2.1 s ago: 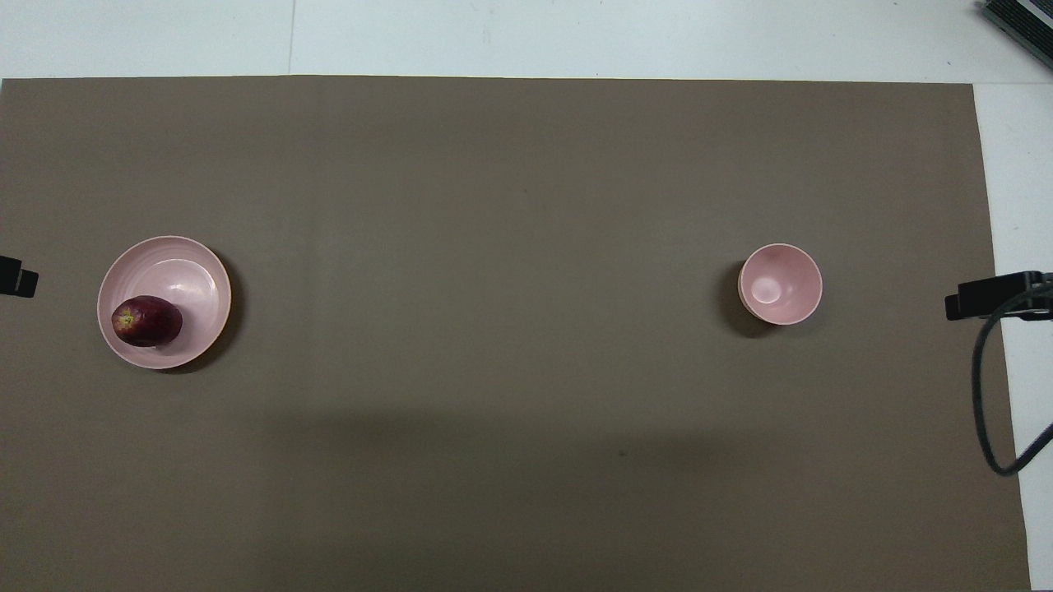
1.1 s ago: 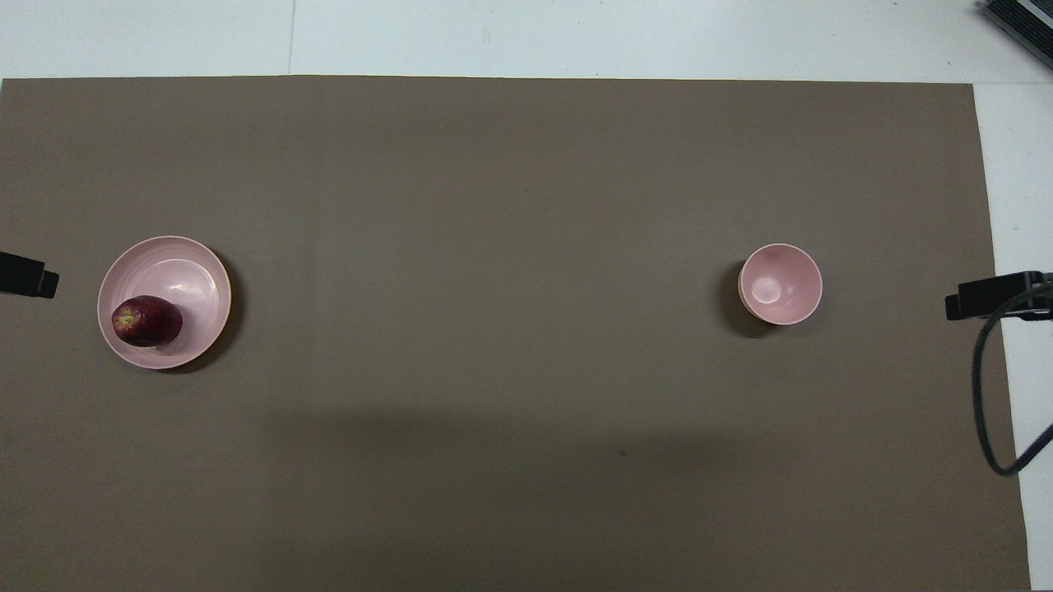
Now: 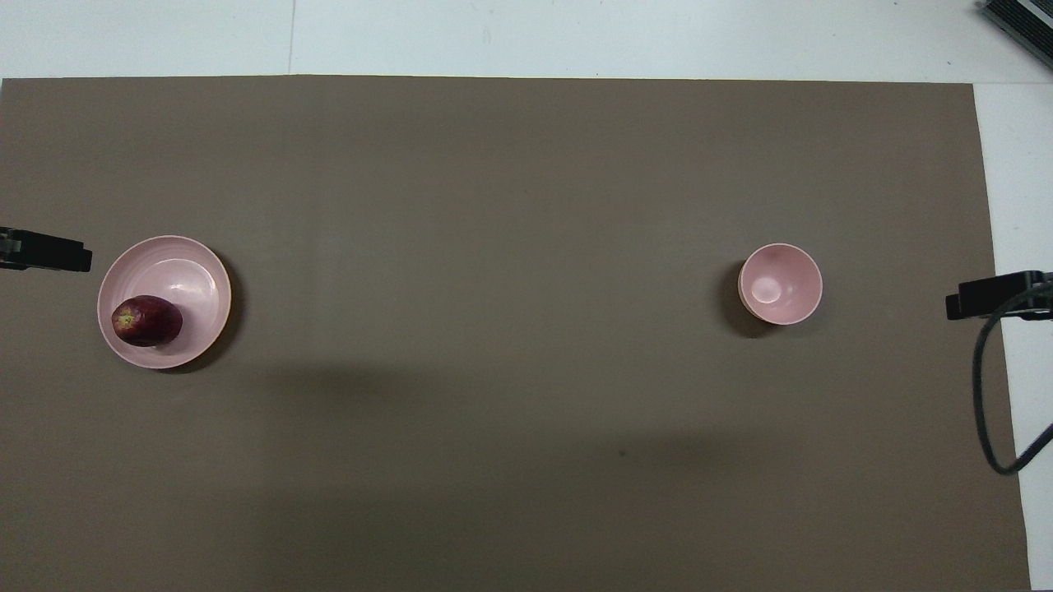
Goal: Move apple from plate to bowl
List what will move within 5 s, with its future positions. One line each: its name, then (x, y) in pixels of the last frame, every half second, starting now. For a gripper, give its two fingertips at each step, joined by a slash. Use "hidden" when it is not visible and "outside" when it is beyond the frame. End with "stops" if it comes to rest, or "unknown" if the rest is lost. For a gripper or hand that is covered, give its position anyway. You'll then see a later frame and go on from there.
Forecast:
dark red apple: (146, 321) (146, 321) (146, 321) (147, 321) (149, 317) (165, 275) (242, 273) (470, 283) (560, 286) (599, 292) (601, 289)
robot's left gripper: (77, 258)/outside (98, 283)/(23, 269) (135, 306)/(70, 294) (152, 318)/(92, 308) (150, 309)/(107, 302) (168, 272)/(120, 262) (337, 273)/(294, 270) (481, 277)/(440, 278) (573, 281)/(531, 286) (605, 289)/(562, 294) (609, 286)/(565, 292)
robot's right gripper: (1051, 309)/(955, 308) outside/(960, 308) (1051, 310)/(957, 308) (1041, 316)/(945, 316) (1029, 310)/(933, 313) (1013, 310)/(918, 315) (962, 325)/(876, 331) (829, 315)/(758, 308) (720, 318)/(667, 275) (690, 307)/(661, 235) (658, 317)/(626, 243)

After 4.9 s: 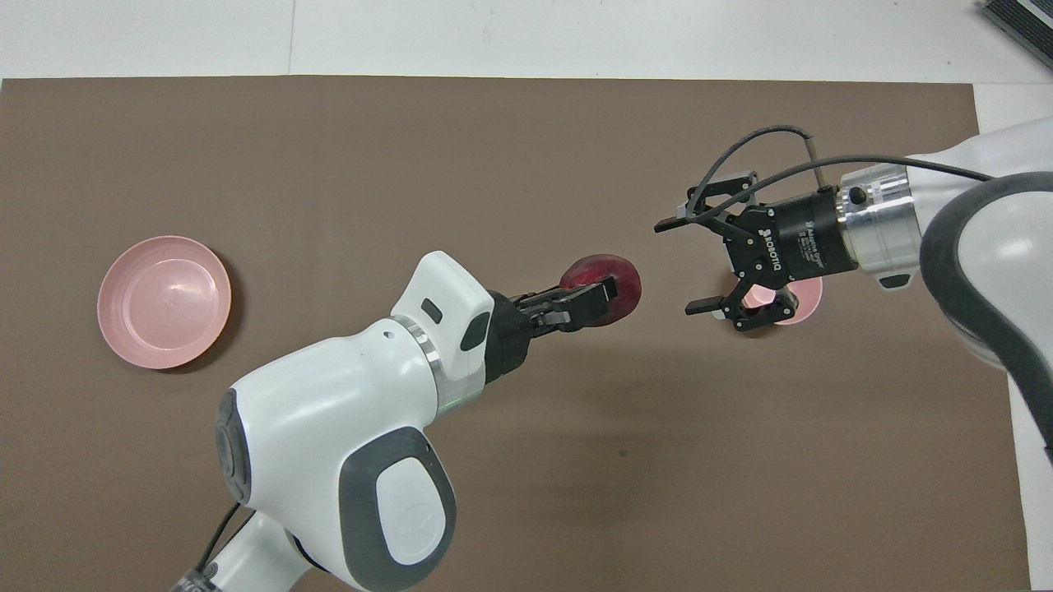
dark red apple: (601, 289) (602, 288) (601, 286) (597, 287) (598, 286) (693, 294) (746, 275) (778, 270) (777, 276) stops
robot's left gripper: (608, 286)/(565, 292) (609, 286)/(565, 292) (609, 285)/(565, 291) (609, 283)/(561, 290) (609, 285)/(548, 294) (510, 259)/(454, 269) (340, 244)/(271, 237) (152, 242)/(52, 230) (70, 267)/outside (77, 293)/outside (52, 297)/outside
robot's right gripper: (664, 313)/(634, 240) (638, 316)/(607, 243) (612, 319)/(583, 254) (606, 318)/(580, 259) (633, 312)/(604, 258) (724, 300)/(680, 271) (778, 254)/(730, 249) (800, 259)/(755, 258) (794, 267)/(750, 266) (796, 271)/(753, 270) (796, 275)/(753, 274)

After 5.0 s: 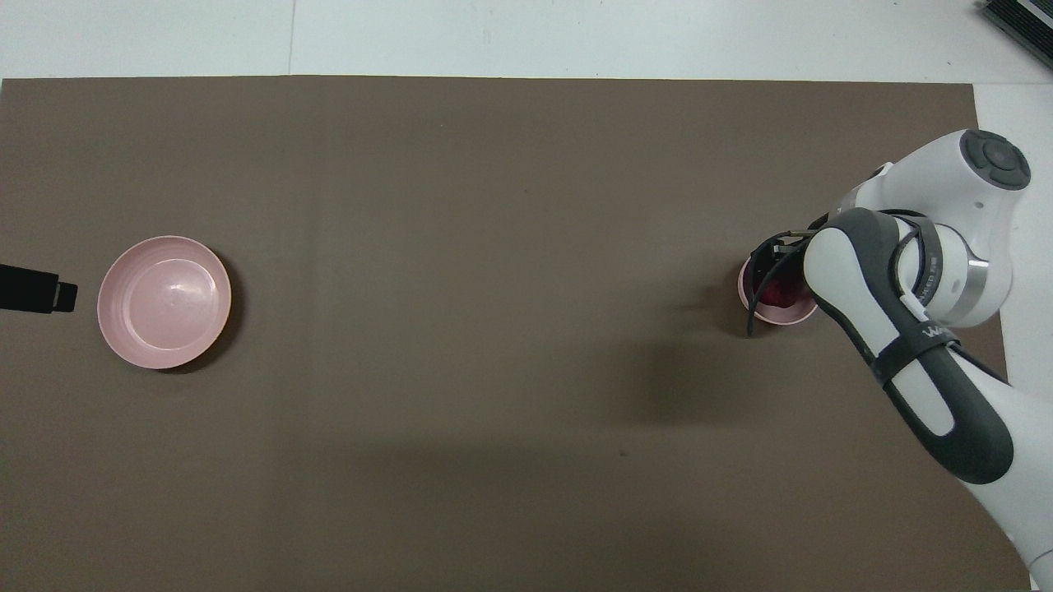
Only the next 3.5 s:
robot's right gripper: (796, 275)/(753, 274) (798, 275)/(751, 274) (803, 274)/(749, 272) (826, 243)/(766, 246) (885, 234)/(814, 240) (985, 250)/(898, 258) (1036, 300)/(941, 304) (1045, 307)/(946, 312)

